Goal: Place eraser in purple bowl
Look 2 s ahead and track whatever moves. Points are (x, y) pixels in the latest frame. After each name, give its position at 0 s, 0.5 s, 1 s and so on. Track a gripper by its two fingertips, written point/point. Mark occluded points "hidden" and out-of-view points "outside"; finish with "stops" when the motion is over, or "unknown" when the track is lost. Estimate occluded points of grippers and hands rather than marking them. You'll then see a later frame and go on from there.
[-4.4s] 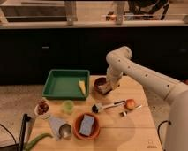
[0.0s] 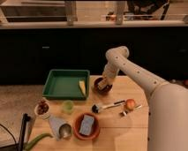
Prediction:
robot gripper: (103, 81)/(108, 85) (102, 80)/(107, 84) (101, 78)/(107, 83) (100, 75)/(109, 83) (99, 73)/(111, 83)

